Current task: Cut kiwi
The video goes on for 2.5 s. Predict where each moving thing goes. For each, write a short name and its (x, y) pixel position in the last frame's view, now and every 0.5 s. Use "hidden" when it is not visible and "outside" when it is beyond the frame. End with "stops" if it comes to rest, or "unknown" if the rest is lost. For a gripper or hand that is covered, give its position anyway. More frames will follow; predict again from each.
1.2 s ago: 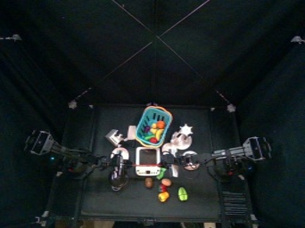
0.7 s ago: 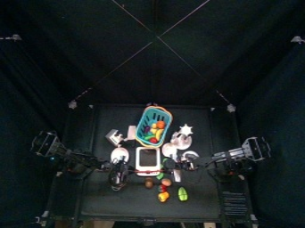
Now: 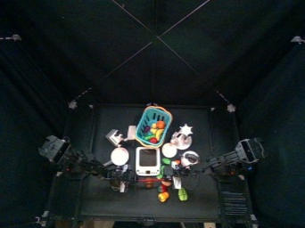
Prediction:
brown toy kiwi: (149, 183) (149, 183) (149, 183) (149, 183) (148, 183) (151, 190)
yellow toy bell pepper: (163, 197) (163, 197) (163, 197) (163, 197) (166, 201) (170, 204)

